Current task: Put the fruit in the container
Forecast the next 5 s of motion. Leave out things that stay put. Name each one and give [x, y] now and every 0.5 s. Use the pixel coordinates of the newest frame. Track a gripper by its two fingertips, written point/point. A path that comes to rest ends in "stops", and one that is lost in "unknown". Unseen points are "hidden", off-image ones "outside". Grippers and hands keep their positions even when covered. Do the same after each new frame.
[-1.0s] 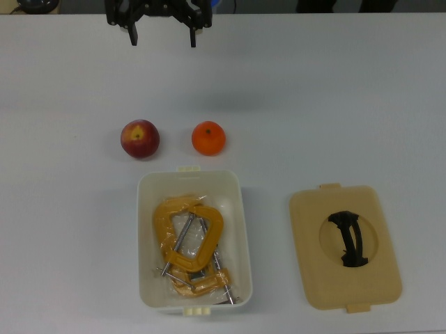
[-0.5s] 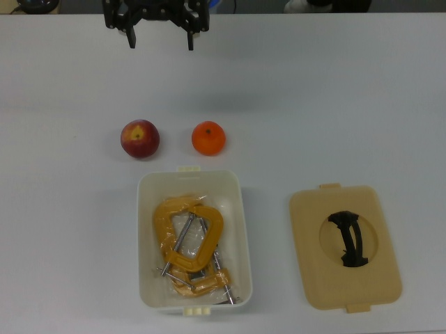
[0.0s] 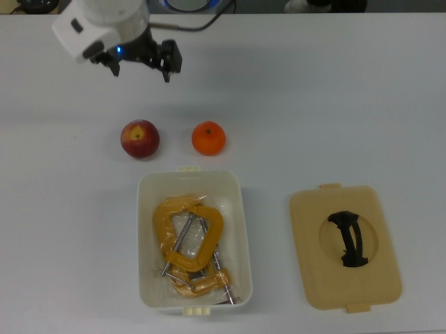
red apple: [140, 139] [140, 139] [135, 138] [115, 131] [145, 166] [171, 219] [168, 214] stops
orange mandarin: [208, 138] [208, 138] [208, 138] [208, 138] [208, 138] [208, 138] [208, 138] [208, 138] [208, 138] [208, 130] [201, 172]
gripper: [119, 73]/[165, 78] [123, 111]/[164, 118] [118, 129]/[155, 138] [99, 121]/[137, 131] [120, 154]/[166, 159] [143, 168]/[194, 170] [159, 108]/[203, 101] [185, 126]/[223, 116] [192, 139]/[223, 131] [187, 130]/[223, 123] [176, 162]/[218, 165]

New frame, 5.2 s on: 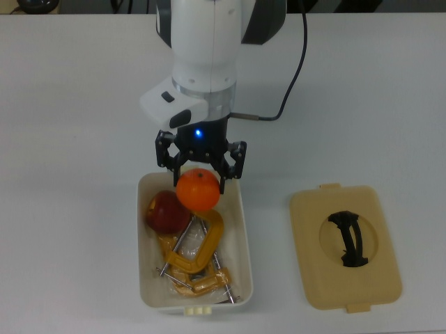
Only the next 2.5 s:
orange mandarin: [198, 190] [204, 202] [211, 207] stops
gripper: [179, 183]/[219, 189] [163, 180]/[212, 189] [145, 96]/[196, 104] [141, 36]/[193, 46] [135, 21]/[188, 28] [137, 29]/[191, 33]

